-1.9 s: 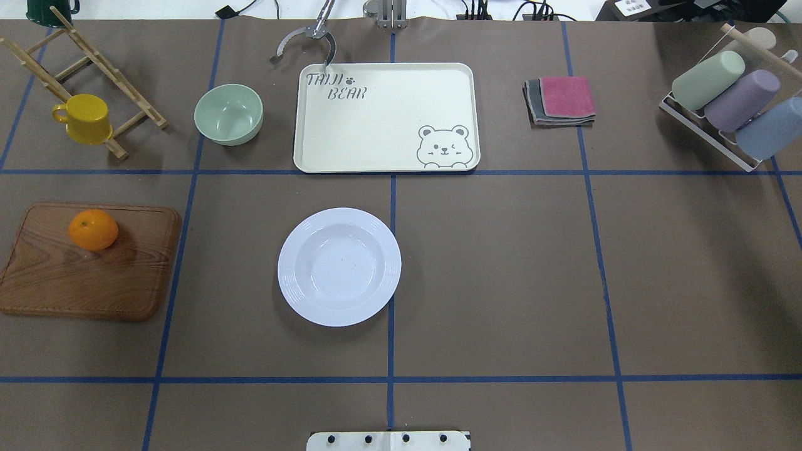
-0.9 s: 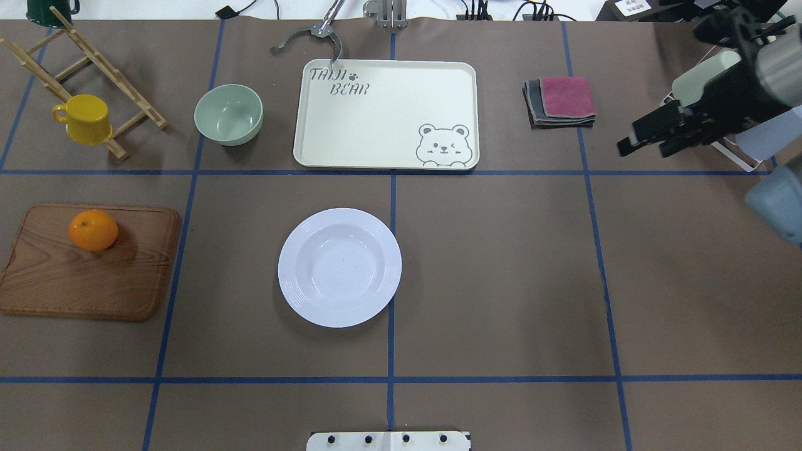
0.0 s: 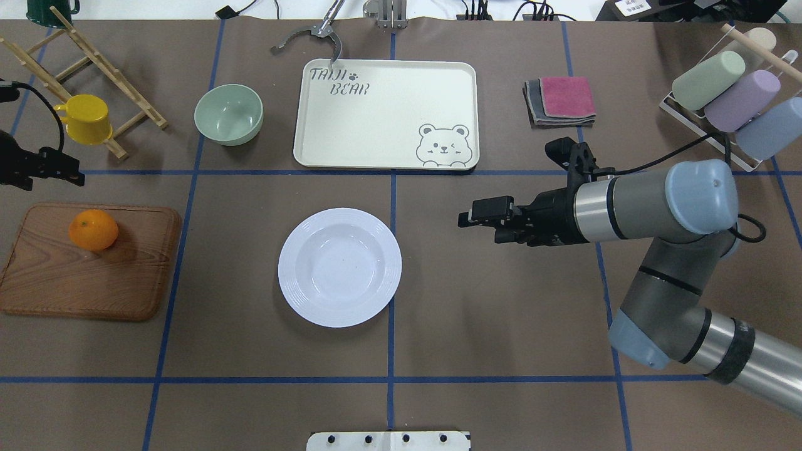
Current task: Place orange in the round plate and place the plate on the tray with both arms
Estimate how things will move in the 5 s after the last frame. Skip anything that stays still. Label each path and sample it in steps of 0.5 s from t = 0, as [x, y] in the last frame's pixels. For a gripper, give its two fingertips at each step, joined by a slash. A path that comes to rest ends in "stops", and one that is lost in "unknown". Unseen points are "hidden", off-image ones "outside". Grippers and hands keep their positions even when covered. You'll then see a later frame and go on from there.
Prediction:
orange: [93, 229] [93, 229] [93, 229] [97, 229] [126, 215] [217, 214] [278, 233] [306, 246] [340, 258] [360, 268] [351, 264]
robot's left gripper: [32, 184]/[81, 181] [66, 206]/[113, 202] [72, 221]/[118, 217] [80, 231]/[122, 227] [110, 218]/[149, 213] [199, 211]/[239, 200] [268, 241]/[308, 228] [300, 257]/[339, 243] [297, 254]/[342, 238] [291, 249]/[338, 233] [285, 248]/[331, 233]
robot's right gripper: [461, 219]/[496, 235] [445, 236]/[478, 251] [442, 237]/[476, 252] [435, 243]/[469, 257] [406, 245]/[439, 259] [388, 251]/[419, 264] [382, 251]/[412, 263] [376, 249]/[406, 261] [376, 249]/[405, 261] [369, 250]/[395, 260] [366, 249]/[389, 259]

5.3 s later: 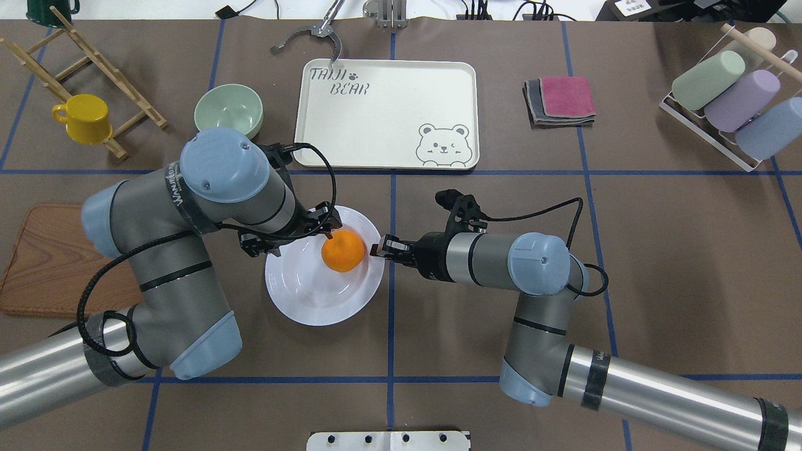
orange: [343, 251] [306, 252] [290, 248] [301, 207] [315, 140] [350, 85] [380, 64] [380, 74] [375, 90] [371, 106] [370, 118]
white round plate: [325, 264] [322, 262] [316, 252] [319, 222] [324, 163] [352, 106] [377, 83] [379, 89] [378, 100] [377, 111] [377, 115]
robot's left gripper: [281, 249]/[328, 234] [278, 245]/[325, 230] [248, 233]/[297, 223] [182, 199]/[234, 196] [131, 182]/[182, 185] [56, 154]/[107, 165] [43, 151]/[94, 162] stops
robot's right gripper: [368, 250]/[379, 254] [367, 247]/[370, 248] [361, 234]/[362, 235] [368, 208]/[369, 209] [373, 163]/[374, 164] [395, 103]/[396, 105] [414, 97]/[415, 99] [406, 119]/[406, 121] [408, 126]/[410, 129] [405, 120]/[430, 146] [453, 140]/[499, 147]

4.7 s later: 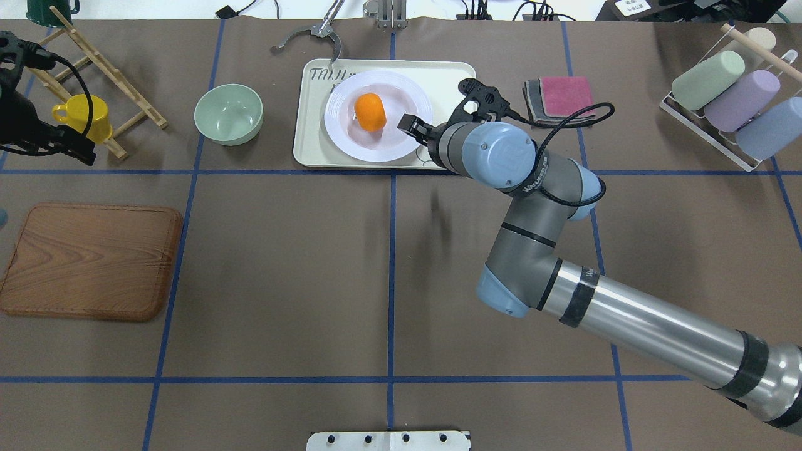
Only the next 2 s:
robot's left gripper: [41, 149]/[92, 160] [37, 151]/[88, 163] [10, 166]/[60, 182] outside/[5, 205] outside
robot's right gripper: [411, 130]/[447, 153] [488, 129]/[535, 133] [621, 101]/[668, 96] [740, 106]/[790, 97] outside

